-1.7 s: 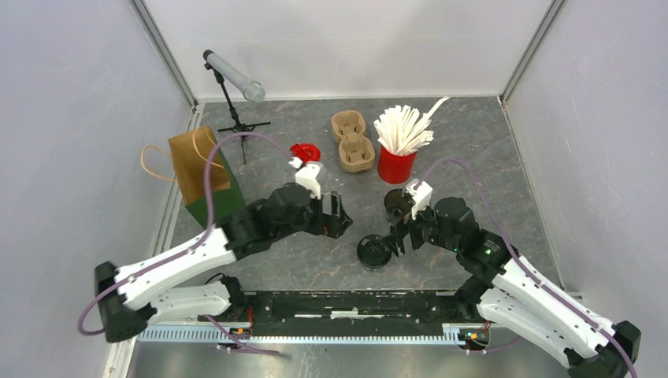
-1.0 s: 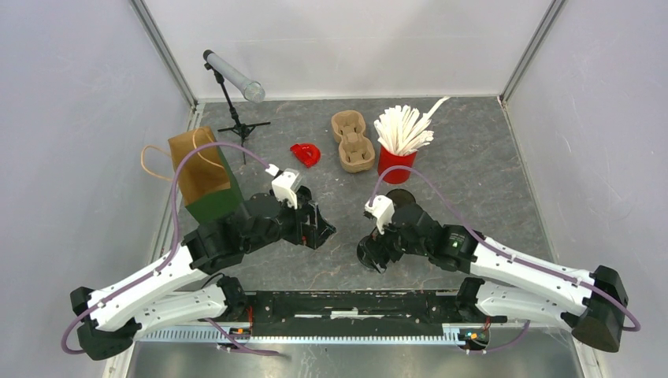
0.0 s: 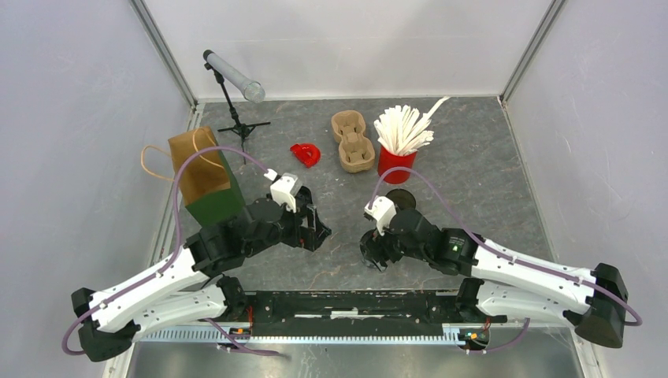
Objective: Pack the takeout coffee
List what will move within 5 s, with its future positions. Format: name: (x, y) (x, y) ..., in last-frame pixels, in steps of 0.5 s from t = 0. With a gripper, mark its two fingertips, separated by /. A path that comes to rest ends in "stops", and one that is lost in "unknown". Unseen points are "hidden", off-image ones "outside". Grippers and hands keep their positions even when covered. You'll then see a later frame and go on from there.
black lidded coffee cup: (375, 249) (378, 248) (381, 248) (389, 246) (402, 240) (424, 225) (426, 221) (427, 222) (424, 226) (421, 230) (420, 232)
robot's left gripper: (303, 221)/(329, 229) (332, 242)/(351, 247) (355, 245)/(371, 247) (350, 245)/(368, 246) (327, 216)/(352, 220) (310, 221)/(338, 226) (308, 222)/(336, 228) (308, 223)/(336, 228) (354, 226)/(379, 229) (386, 227)/(407, 223) (399, 228)/(418, 222)
robot's right gripper: (367, 254)/(384, 233) (372, 254)/(389, 232) (373, 256)/(389, 234) (372, 256)/(389, 234) (392, 246)/(415, 231) (416, 223)/(445, 216) (419, 222)/(449, 214) (419, 222)/(448, 212) (417, 228)/(446, 218) (415, 232)/(443, 222) (413, 232)/(440, 222)

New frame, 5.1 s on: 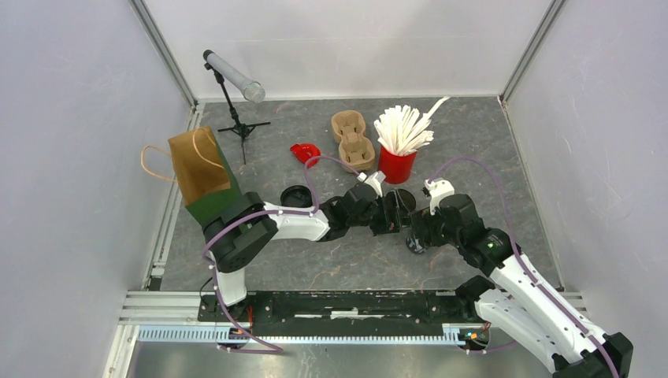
black lidded coffee cup: (420, 233) (419, 234) (415, 235) (417, 238) (417, 239) (394, 216) (384, 215) (381, 223) (377, 223) (359, 222) (348, 227)
robot's left gripper: (400, 229)/(418, 224) (404, 230)/(421, 224) (407, 229)/(419, 225) (404, 235)/(412, 232) (383, 222)/(400, 217) (334, 205)/(359, 204) (339, 207)/(361, 209) (355, 210)/(371, 214) (361, 214)/(362, 214) (346, 209)/(347, 209) (335, 198)/(336, 198)
robot's right gripper: (413, 233)/(440, 223) (411, 234)/(438, 223) (408, 233)/(435, 224) (405, 238)/(431, 230) (400, 231)/(423, 217) (377, 222)/(393, 194) (370, 237)/(378, 202) (370, 240)/(378, 203) (368, 238)/(377, 203) (369, 233)/(379, 199) (375, 213)/(393, 187)

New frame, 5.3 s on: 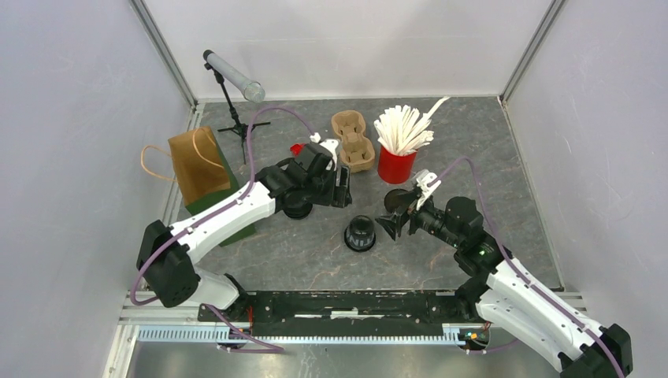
black lidded coffee cup: (360, 234) (356, 233) (353, 231) (351, 223) (360, 198) (364, 197) (364, 198) (365, 199) (365, 200) (372, 189) (397, 176)
robot's left gripper: (328, 197)/(350, 201) (342, 213)/(366, 226) (342, 218)/(362, 231) (339, 208)/(357, 216) (340, 189)/(350, 184) (345, 194)/(351, 187) (346, 195)/(351, 188) (347, 197)/(351, 191) (347, 198)/(353, 191) (346, 200)/(354, 191) (333, 198)/(349, 194)
robot's right gripper: (376, 217)/(395, 197) (391, 209)/(414, 192) (397, 208)/(422, 191) (389, 207)/(413, 183) (384, 223)/(404, 191) (378, 227)/(394, 193) (374, 223)/(390, 188) (371, 222)/(387, 187) (373, 223)/(389, 189) (374, 221)/(389, 191) (399, 173)/(426, 157)

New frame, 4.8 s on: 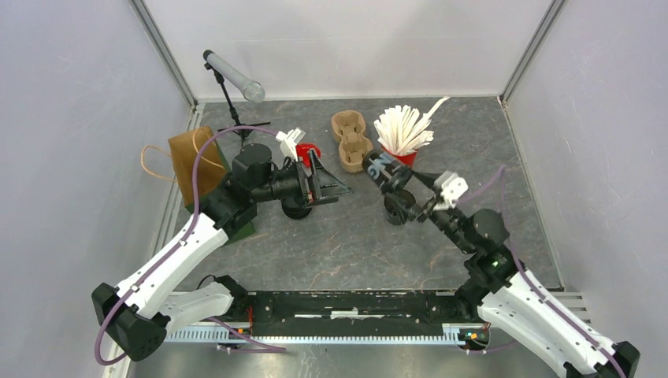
black lidded coffee cup: (386, 170) (420, 188) (453, 196) (481, 193) (511, 208) hidden hidden hidden hidden (549, 214) (553, 221)
robot's left gripper: (338, 197)/(352, 191) (323, 206)/(343, 207) (319, 216)/(339, 220) (318, 215)/(338, 220) (313, 208)/(335, 215) (310, 211)/(333, 218) stops
robot's right gripper: (387, 191)/(409, 171) (422, 174)/(453, 161) (450, 190)/(479, 180) (461, 173)/(490, 169) (498, 169)/(527, 179) (523, 190)/(541, 204) (538, 201)/(546, 214) (541, 199)/(548, 211) (543, 204)/(546, 211) (536, 208)/(536, 208) (511, 183)/(533, 202)

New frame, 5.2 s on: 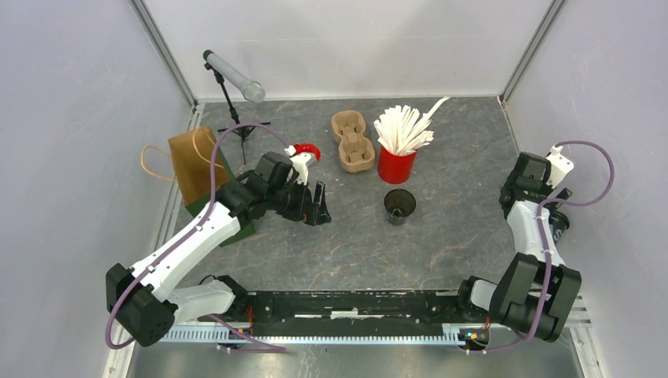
black lidded coffee cup: (555, 222) (556, 222) (556, 222) hidden (472, 137) (418, 159) (394, 180) (389, 186) (376, 182) (356, 177) (336, 174)
robot's left gripper: (305, 213)/(329, 220) (307, 214)/(330, 221) (306, 214)/(330, 221) (303, 212)/(327, 219) (309, 196)/(333, 204) (330, 148)/(350, 159) (360, 172)/(376, 182) (367, 176)/(382, 188) (364, 174)/(380, 186) (327, 160)/(352, 171) (318, 167)/(341, 177)
robot's right gripper: (521, 190)/(547, 210) (528, 216)/(554, 236) (528, 223)/(557, 239) (527, 220)/(549, 232) (480, 164)/(503, 166) (408, 174)/(425, 156) (388, 204)/(399, 181) (383, 211)/(393, 187) (383, 210)/(400, 179) (397, 205)/(420, 183) (410, 197)/(437, 175)

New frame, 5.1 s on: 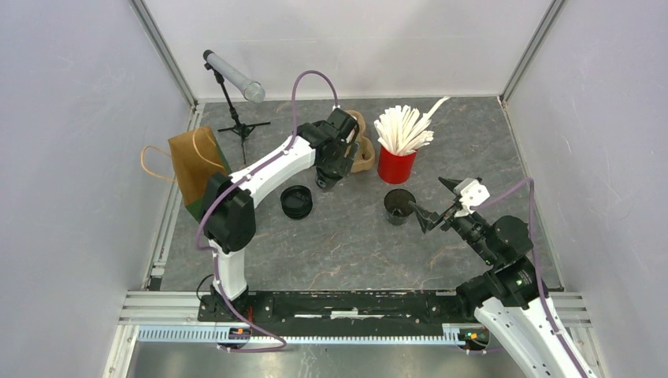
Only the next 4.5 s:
round black cup lid: (296, 202) (296, 202) (296, 202) (296, 202) (296, 202) (296, 202) (296, 202) (296, 202) (296, 202) (315, 196)
robot's left gripper: (317, 164)/(341, 172) (315, 164)/(339, 170) (315, 163)/(341, 170) (321, 160)/(346, 168) (306, 191)/(318, 195) (303, 192)/(311, 194) (310, 196)/(310, 196) (309, 192)/(309, 192) (317, 190)/(317, 190) (326, 198)/(326, 198)
robot's right gripper: (410, 200)/(437, 178) (409, 201)/(436, 179) (407, 203)/(433, 182) (404, 210)/(429, 197) (406, 207)/(430, 197) (403, 210)/(427, 198) (403, 212)/(427, 198) (401, 212)/(425, 198) (412, 207)/(436, 201) (413, 207)/(425, 204)

